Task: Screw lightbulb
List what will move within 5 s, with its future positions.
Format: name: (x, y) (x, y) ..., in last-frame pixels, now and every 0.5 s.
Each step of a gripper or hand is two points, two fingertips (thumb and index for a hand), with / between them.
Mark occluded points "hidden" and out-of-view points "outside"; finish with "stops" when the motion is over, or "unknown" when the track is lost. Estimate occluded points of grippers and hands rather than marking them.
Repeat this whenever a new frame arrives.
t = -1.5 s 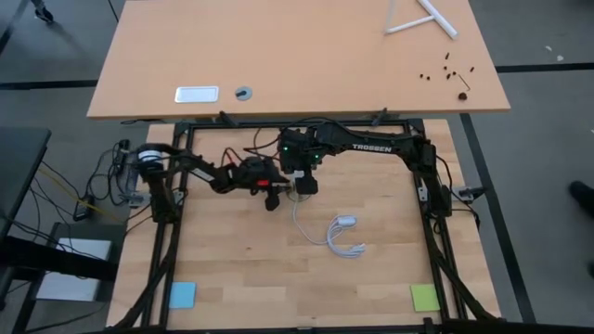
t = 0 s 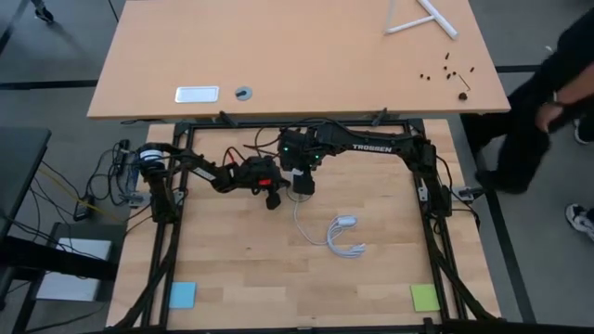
small black screws: (448, 74) (448, 74) (448, 74) (447, 72) hidden hidden hidden hidden hidden (481, 74) (481, 74)
thin hex key: (465, 83) (465, 83) (465, 83) (464, 82) hidden hidden hidden hidden (483, 90) stops
human hand: (538, 126)/(546, 132) (505, 56)/(511, 66) (474, 71)/(457, 87) (470, 71)/(435, 84) (466, 65)/(440, 73) (462, 58)/(444, 62) (465, 57)/(452, 58) (480, 64)/(467, 65) (480, 61)/(467, 65) (474, 47)/(461, 56) outside

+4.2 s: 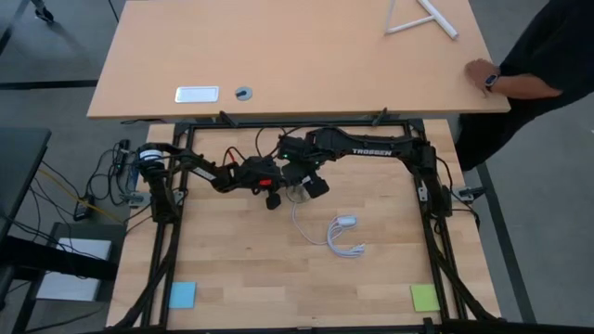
white tubular frame: (424, 18) (424, 18) (424, 18) (431, 16) (448, 13) (476, 7) hidden hidden hidden hidden hidden
human hand: (479, 59)/(466, 64) (471, 39)/(459, 51) outside outside outside outside outside outside outside outside outside
robot's right gripper: (303, 185)/(294, 168) (300, 186)/(300, 169) (299, 192)/(303, 172) (300, 187)/(292, 168) (300, 189)/(292, 171) (297, 187)/(297, 172) (291, 187)/(296, 169) (301, 187)/(293, 169) (303, 190)/(294, 173) (295, 187)/(302, 171) (294, 189)/(292, 168)

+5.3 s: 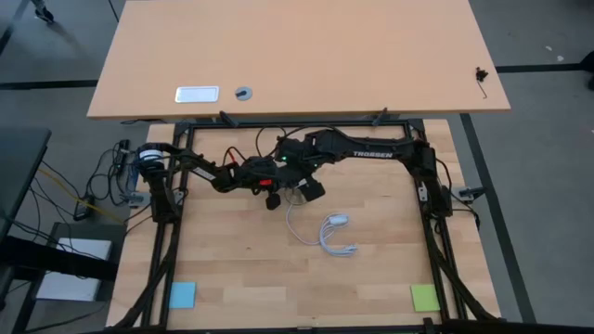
white power cord with switch: (328, 234) (328, 234) (326, 234) (324, 234) (324, 234) (321, 234) (305, 234) (305, 234) (304, 234) stops
robot's right gripper: (298, 188)/(288, 169) (302, 190)/(293, 172) (293, 189)/(300, 173) (294, 191)/(290, 169) (300, 191)/(291, 173) (293, 191)/(296, 174) (288, 196)/(292, 176) (293, 190)/(286, 171) (293, 193)/(289, 176) (287, 195)/(293, 179) (294, 193)/(289, 172)

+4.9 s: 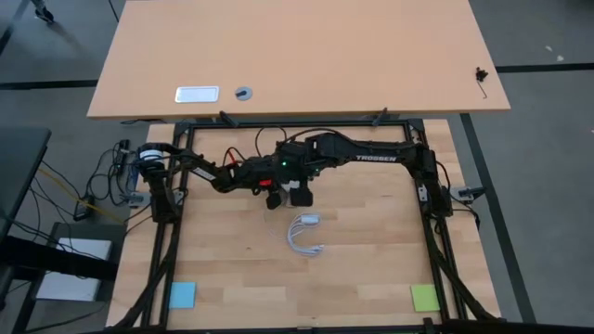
robot's right gripper: (291, 193)/(291, 172) (291, 188)/(283, 170) (291, 191)/(286, 174) (286, 193)/(290, 176) (280, 189)/(292, 176) (286, 185)/(294, 166) (306, 182)/(311, 166) (302, 185)/(304, 176) (301, 180)/(302, 176) (302, 180)/(303, 178) (301, 182)/(301, 182)

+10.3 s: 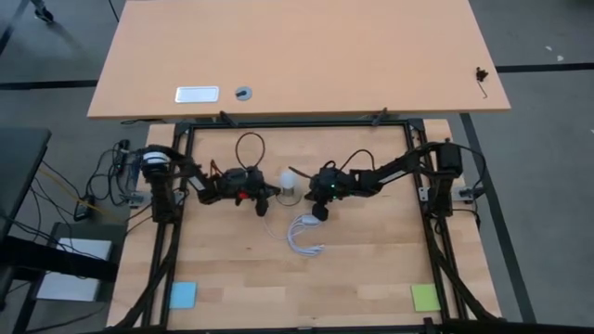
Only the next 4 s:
white light bulb: (288, 180) (297, 179) stops
robot's right gripper: (304, 197)/(304, 196) (311, 191)/(311, 190) (319, 190)/(319, 190) (318, 193)/(318, 192) (316, 196)/(316, 194) (314, 194)/(314, 189) (315, 194)/(315, 189) (324, 197)/(324, 196) (330, 193)/(330, 193)

